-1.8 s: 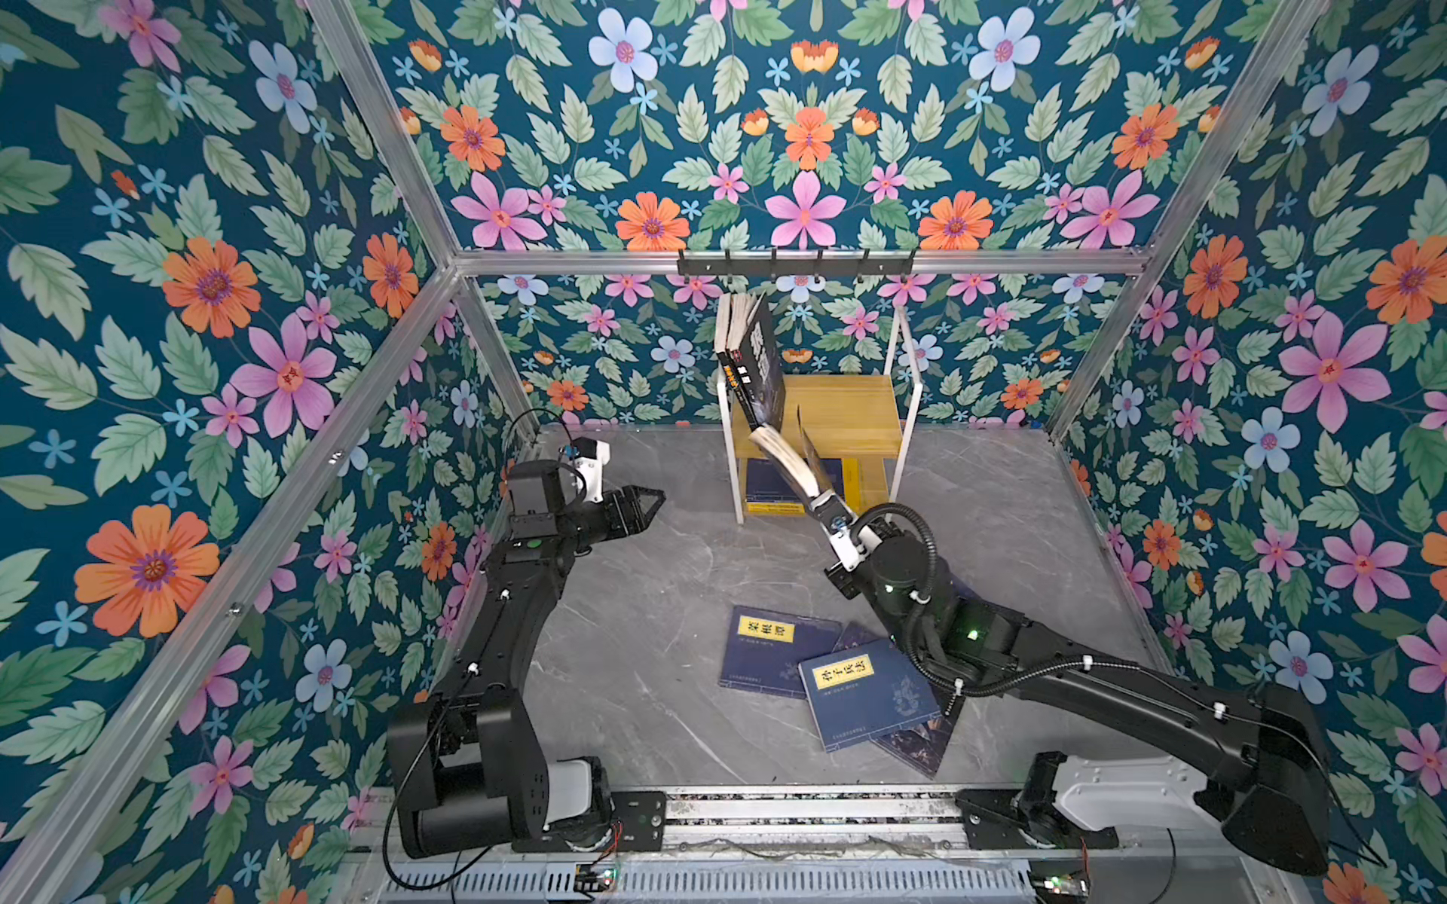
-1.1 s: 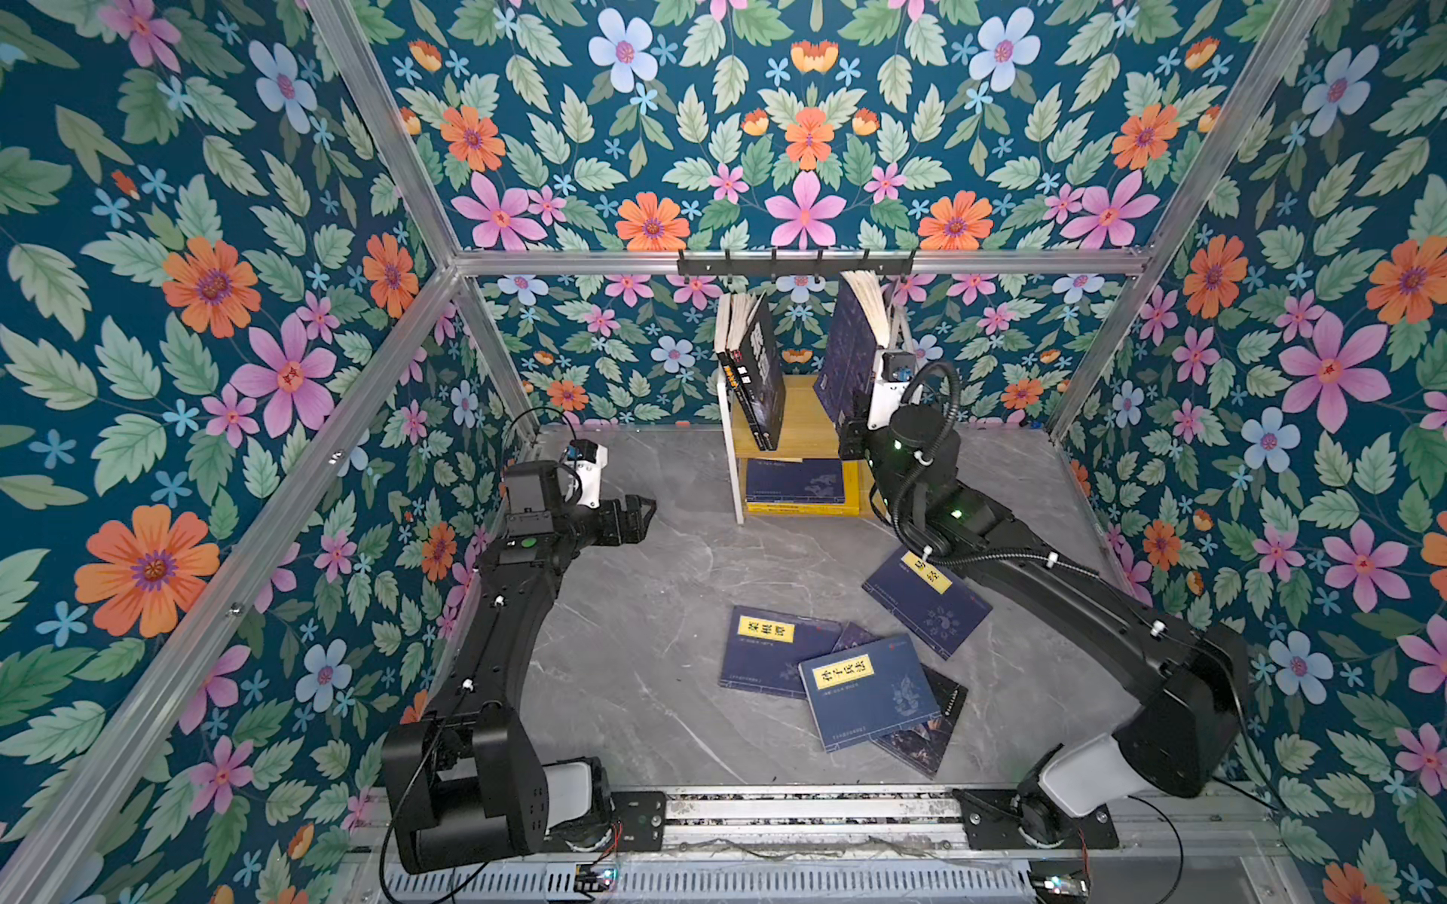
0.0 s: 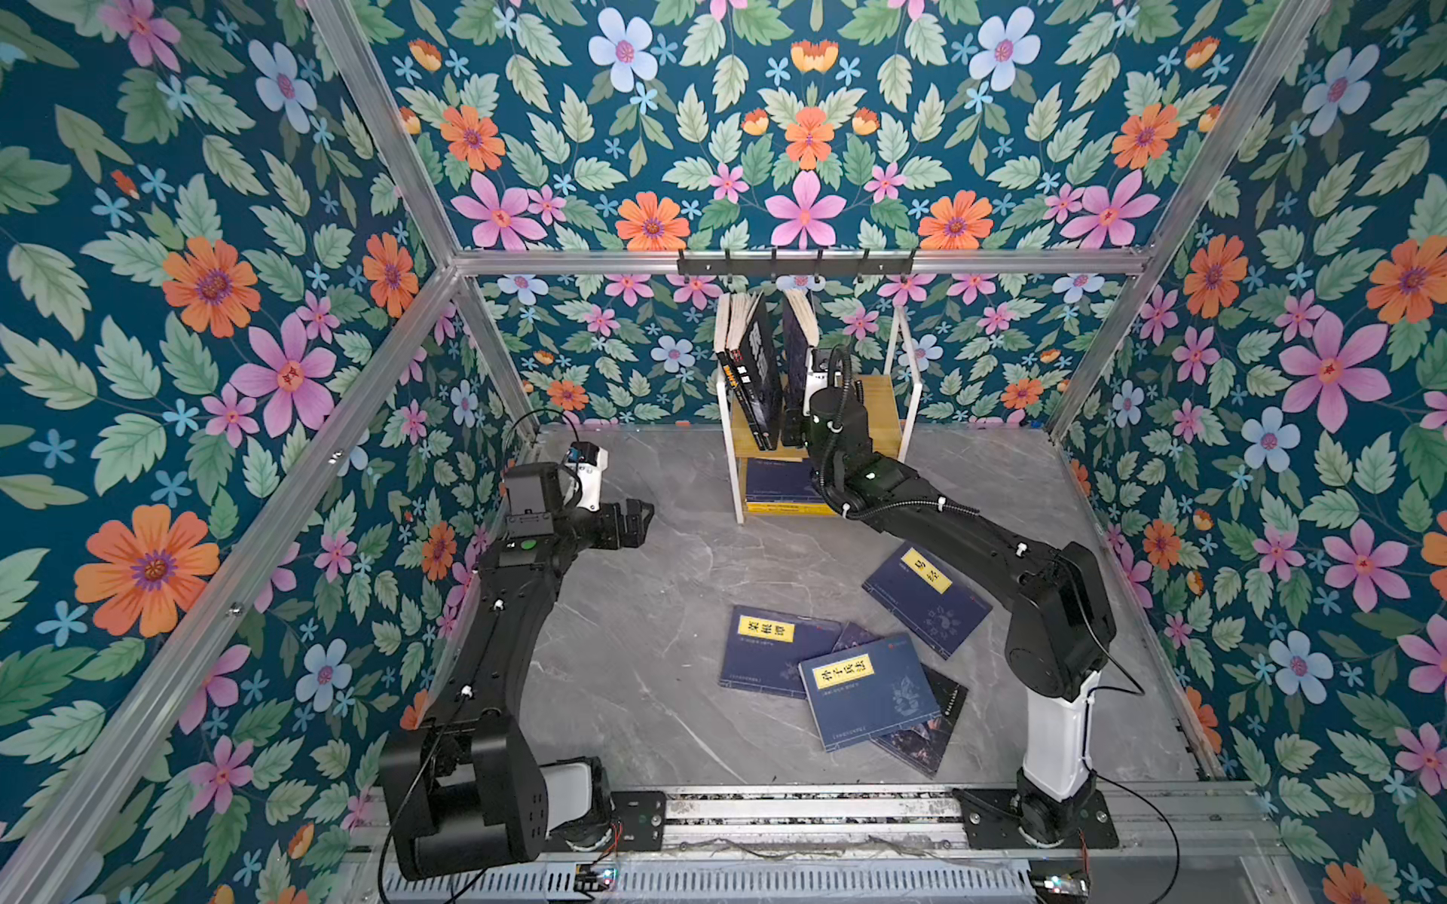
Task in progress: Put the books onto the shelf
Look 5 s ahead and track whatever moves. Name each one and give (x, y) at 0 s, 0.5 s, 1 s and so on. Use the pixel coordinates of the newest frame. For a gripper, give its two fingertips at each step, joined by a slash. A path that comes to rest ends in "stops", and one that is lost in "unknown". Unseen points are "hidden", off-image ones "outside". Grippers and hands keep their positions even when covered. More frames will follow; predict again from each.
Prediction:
robot's left gripper: (600, 507)/(651, 509) (602, 508)/(653, 510) (602, 508)/(652, 510) (598, 509)/(648, 510) (598, 509)/(648, 509) (595, 510)/(646, 508) (595, 510)/(645, 508) (595, 510)/(645, 509) (595, 511)/(645, 510) (622, 510)/(668, 511) (705, 550)/(739, 554)
robot's right gripper: (799, 390)/(804, 390) (780, 395)/(786, 394) (773, 404)/(785, 401) (760, 402)/(784, 388) (776, 442)/(809, 414) (776, 459)/(802, 430) (777, 447)/(799, 423) (777, 441)/(795, 419) (778, 440)/(796, 419) (816, 454)/(844, 436) (870, 550)/(904, 547)

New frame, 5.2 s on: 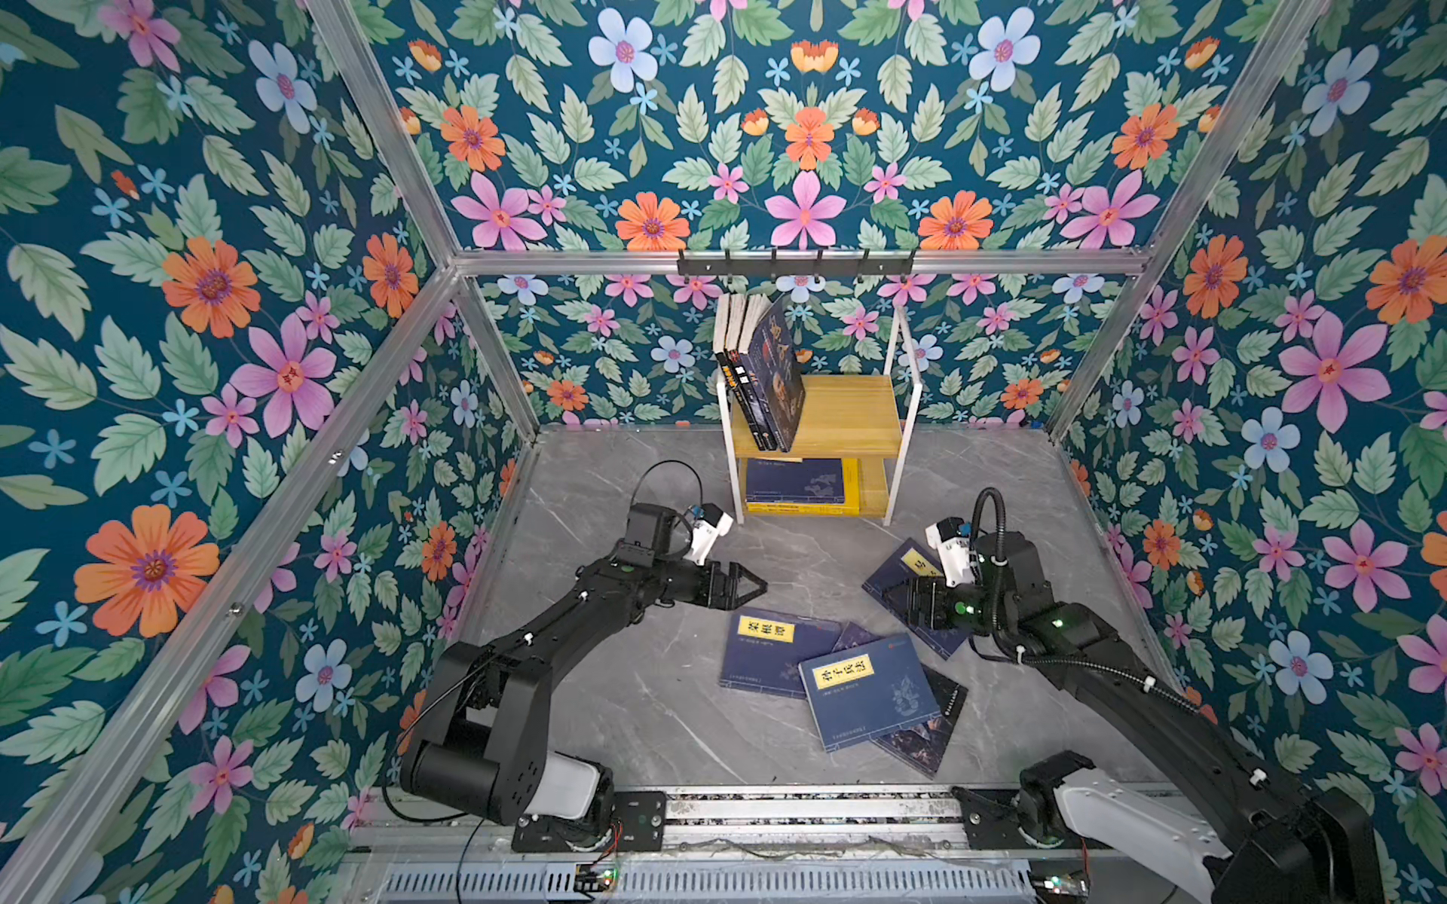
lighter blue book with yellow label: (868, 692) (868, 692) (868, 692) (868, 694) (864, 701) (859, 707) (859, 707) (853, 707) (843, 706) (832, 702) (824, 675)
robot's left gripper: (734, 582)/(766, 588) (767, 622)/(795, 633) (789, 638)/(810, 652) (794, 648)/(809, 661) (799, 647)/(812, 663) (791, 636)/(808, 658) (795, 634)/(819, 675) (799, 663)/(826, 686) (807, 669)/(826, 680) (816, 665)/(822, 668) (812, 641)/(815, 642)
robot's right gripper: (880, 594)/(914, 594) (891, 634)/(921, 641) (889, 649)/(915, 659) (884, 647)/(909, 659) (881, 646)/(898, 655) (894, 629)/(914, 640) (908, 697)/(926, 711) (888, 720)/(904, 734) (882, 703)/(894, 716) (865, 694)/(875, 705) (865, 653)/(887, 669)

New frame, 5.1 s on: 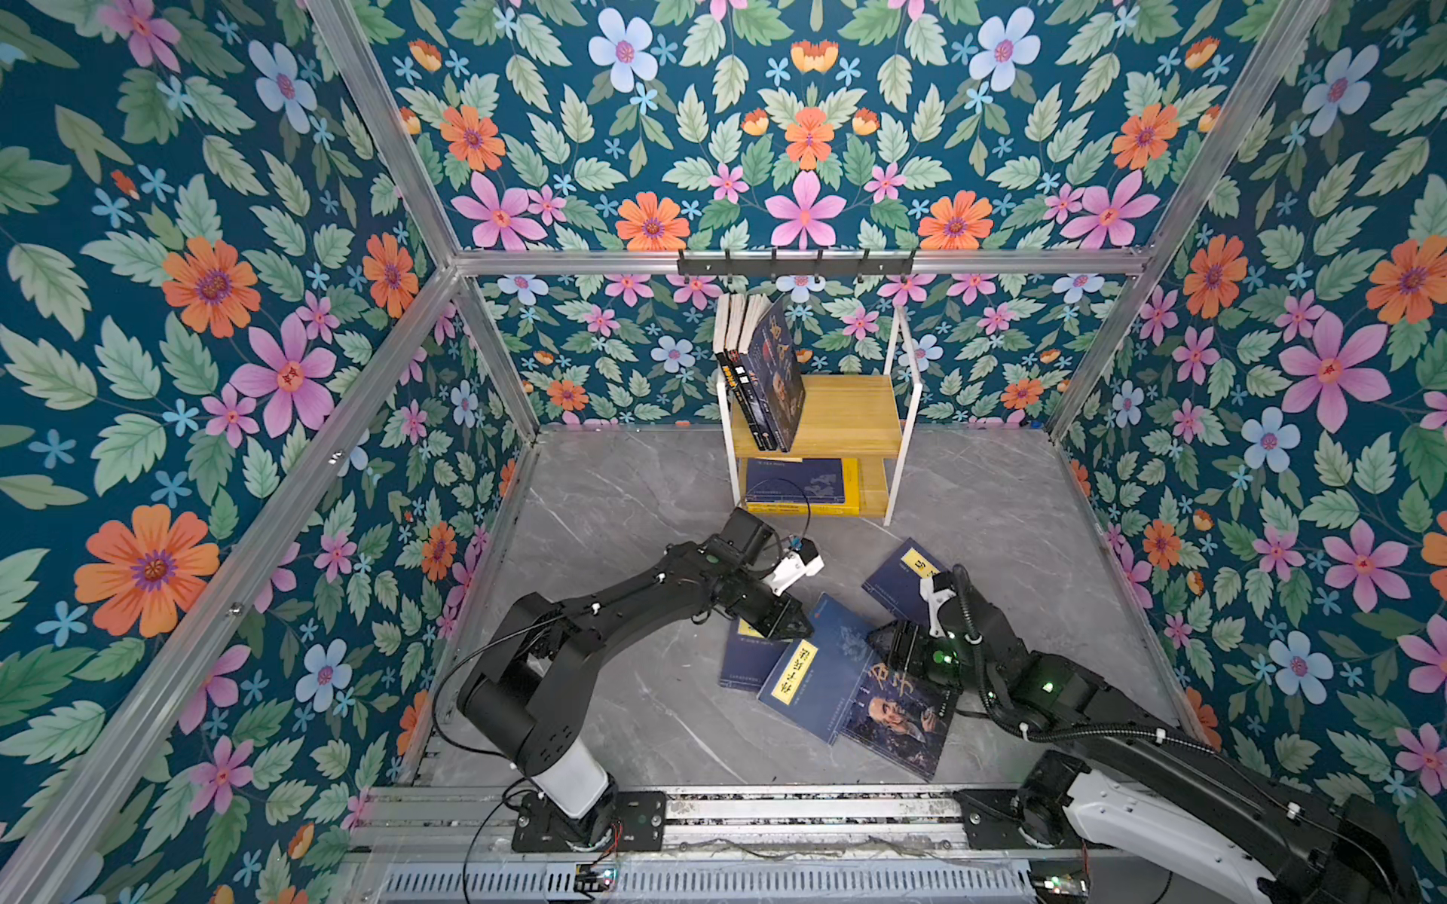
lighter blue book with yellow label: (823, 669) (785, 621) (753, 590) (737, 597) (735, 586) (756, 579) (773, 547) (789, 516) (802, 490) stops
robot's left gripper: (808, 631)/(810, 633) (770, 590)/(772, 591) (736, 560)/(738, 563) (729, 568)/(729, 571) (726, 561)/(727, 563) (684, 525)/(708, 552) (627, 524)/(671, 549) (613, 544)/(660, 560) stops
robot's right gripper: (865, 638)/(891, 650) (825, 610)/(853, 570) (818, 622)/(805, 578) (789, 611)/(766, 581) (771, 601)/(769, 599) (776, 600)/(774, 597) (788, 585)/(787, 581) (814, 536)/(815, 532) (814, 504)/(815, 501) (809, 506)/(809, 502) (805, 489)/(806, 485)

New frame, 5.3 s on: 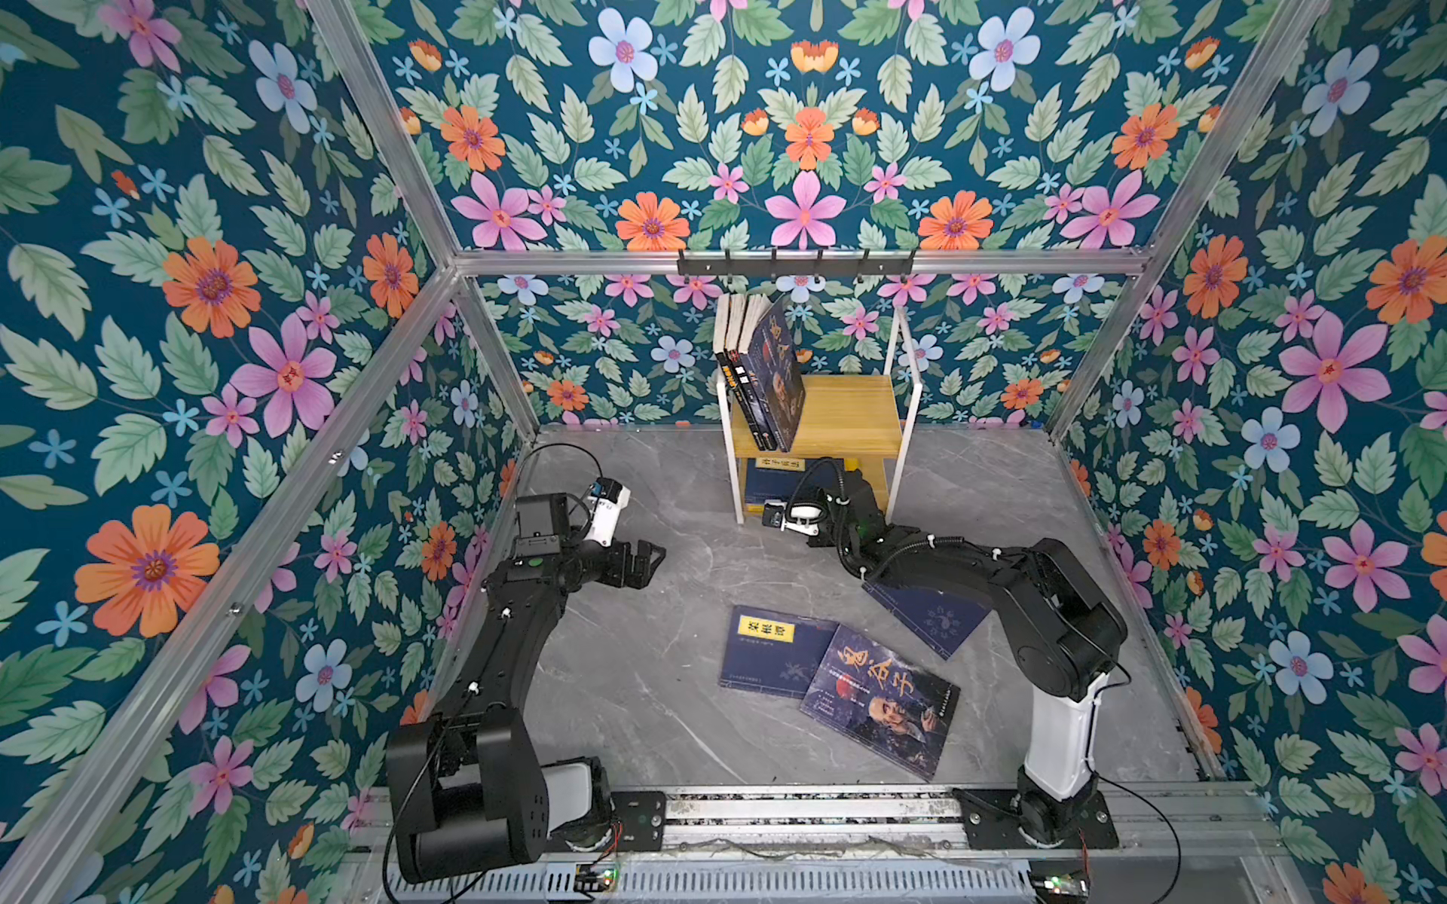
robot's right gripper: (804, 506)/(806, 491) (803, 519)/(808, 488) (805, 523)/(809, 500) (805, 515)/(810, 494) (797, 525)/(802, 501) (797, 508)/(801, 492) (809, 513)/(813, 493) (829, 510)/(834, 490) (827, 502)/(829, 490) (838, 508)/(843, 491) (841, 500)/(845, 488)

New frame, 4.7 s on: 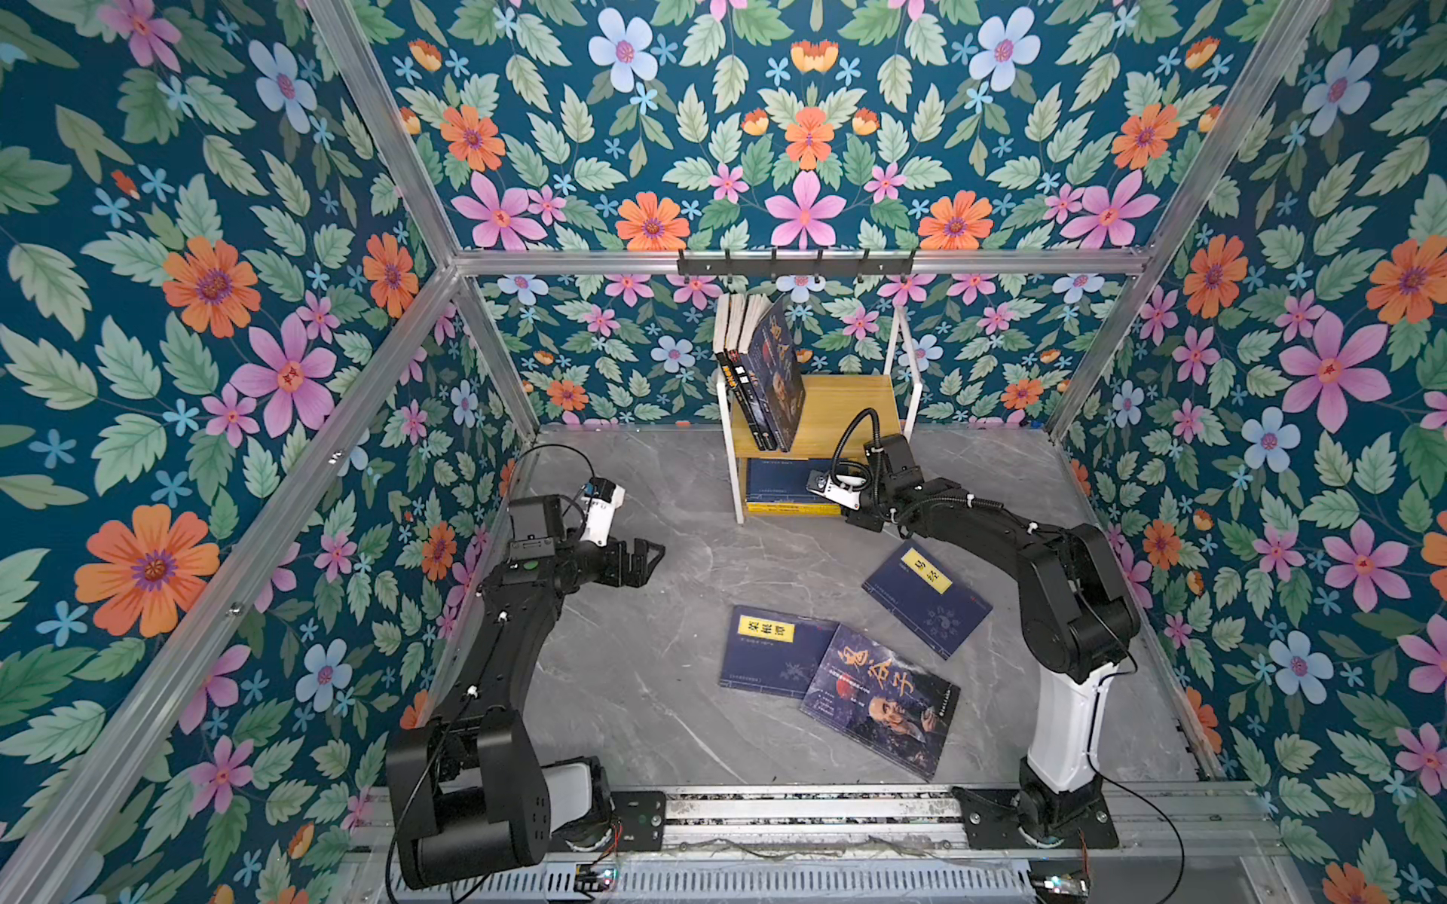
purple book with portrait cover: (882, 701) (882, 701) (882, 701) (882, 701) (881, 701) (880, 701) (876, 698) (861, 688) (851, 679) (846, 671) (823, 633)
robot's left gripper: (616, 542)/(662, 550) (616, 542)/(662, 551) (647, 544)/(688, 557) (718, 575)/(752, 592) (759, 607)/(793, 622) (773, 626)/(808, 636) (788, 643)/(821, 653) (793, 652)/(822, 660) (797, 646)/(813, 651) (806, 640)/(807, 641) (785, 610)/(789, 611)
robot's right gripper: (843, 506)/(848, 489) (839, 500)/(843, 488) (841, 526)/(856, 499) (863, 574)/(905, 559) (906, 627)/(952, 640) (910, 689)/(953, 713) (907, 722)/(949, 745) (885, 702)/(923, 726) (876, 696)/(913, 719) (873, 692)/(910, 712) (892, 659)/(935, 671)

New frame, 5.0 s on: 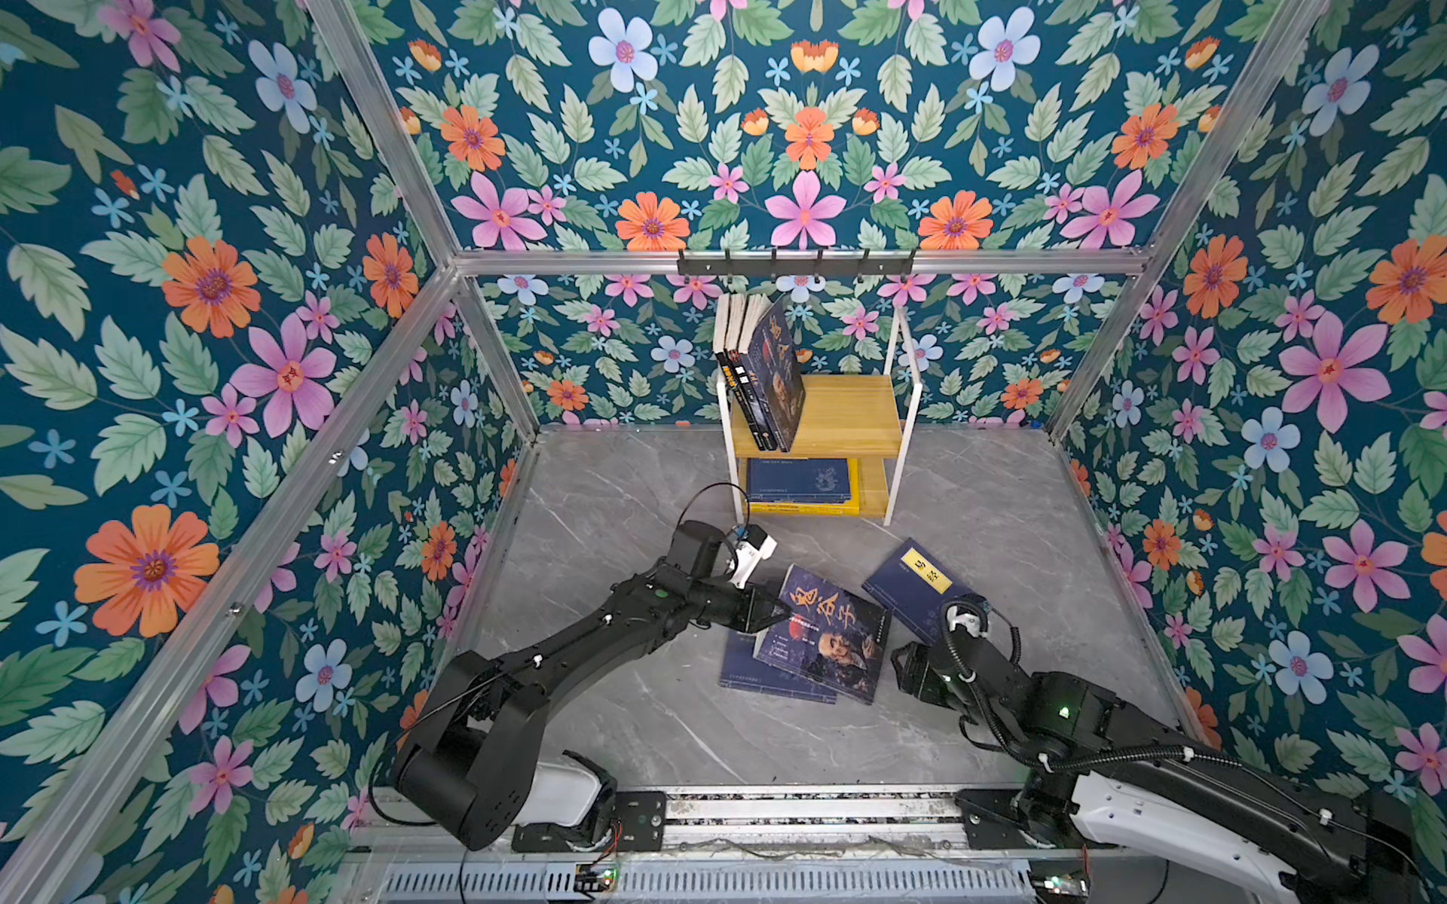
purple book with portrait cover: (823, 633) (804, 606) (786, 579) (773, 569) (786, 576) (817, 520) (857, 420) (855, 377) (827, 371) (802, 369) (791, 371)
robot's left gripper: (785, 610)/(789, 611) (748, 578)/(752, 579) (739, 560)/(742, 560) (735, 560)/(739, 560) (692, 540)/(717, 538) (657, 527)/(695, 530) (654, 531)/(696, 537) stops
robot's right gripper: (892, 659)/(935, 671) (842, 620)/(889, 599) (761, 643)/(786, 592) (762, 602)/(768, 589) (783, 603)/(786, 598) (845, 556)/(851, 551) (903, 439)/(911, 438) (861, 375)/(868, 374) (827, 386)/(834, 386) (802, 381)/(809, 381) (780, 391)/(794, 388)

